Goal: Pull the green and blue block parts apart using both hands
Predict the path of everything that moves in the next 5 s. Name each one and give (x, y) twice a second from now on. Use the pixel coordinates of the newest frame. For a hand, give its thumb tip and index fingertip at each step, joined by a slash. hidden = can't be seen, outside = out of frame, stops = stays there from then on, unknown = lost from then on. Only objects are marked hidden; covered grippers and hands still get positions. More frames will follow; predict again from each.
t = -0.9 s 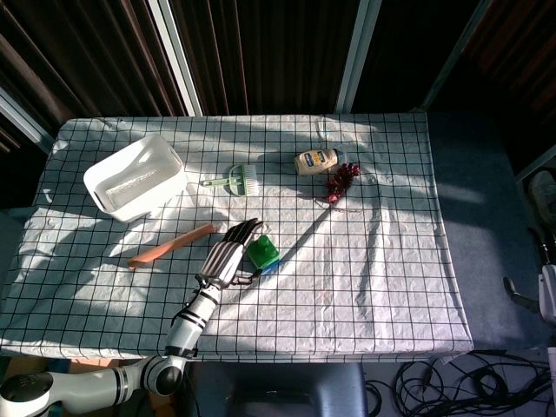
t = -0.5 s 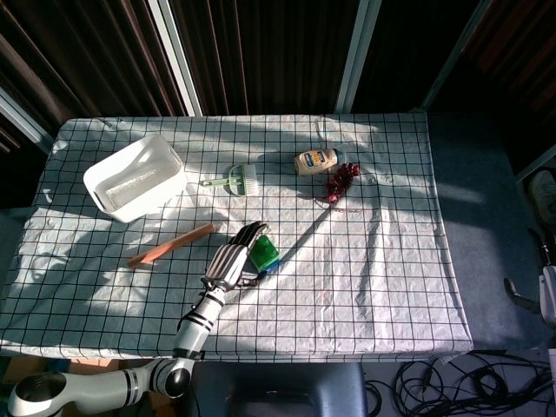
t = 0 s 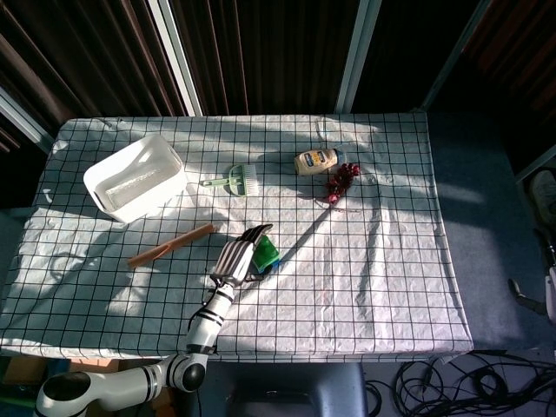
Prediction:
green block: (262, 252) (264, 255) (258, 255) (258, 258) (263, 261) (265, 264) (263, 265) (261, 265) (246, 257) (194, 246) (193, 265)
blue block: (267, 261) (268, 262) (268, 262) (272, 262) (277, 265) (278, 268) (274, 270) (278, 271) (294, 270) (354, 252) (380, 250)
left hand: (271, 267)/(273, 226) (272, 266)/(274, 244) (265, 268)/(268, 242) (263, 272)/(267, 242) (269, 274)/(273, 245) (271, 277)/(279, 248) (274, 278)/(277, 249) (270, 278)/(274, 251) (255, 270)/(259, 242) (202, 255)/(205, 233) (202, 273)/(202, 251)
right hand: (510, 280)/(536, 230) (514, 280)/(541, 231) (472, 271)/(492, 220) (367, 254)/(369, 199) (301, 269)/(294, 220) (280, 277)/(267, 230) (275, 282)/(270, 244) (281, 283)/(278, 248) (300, 283)/(288, 252) (358, 265)/(347, 235) (382, 263)/(373, 232)

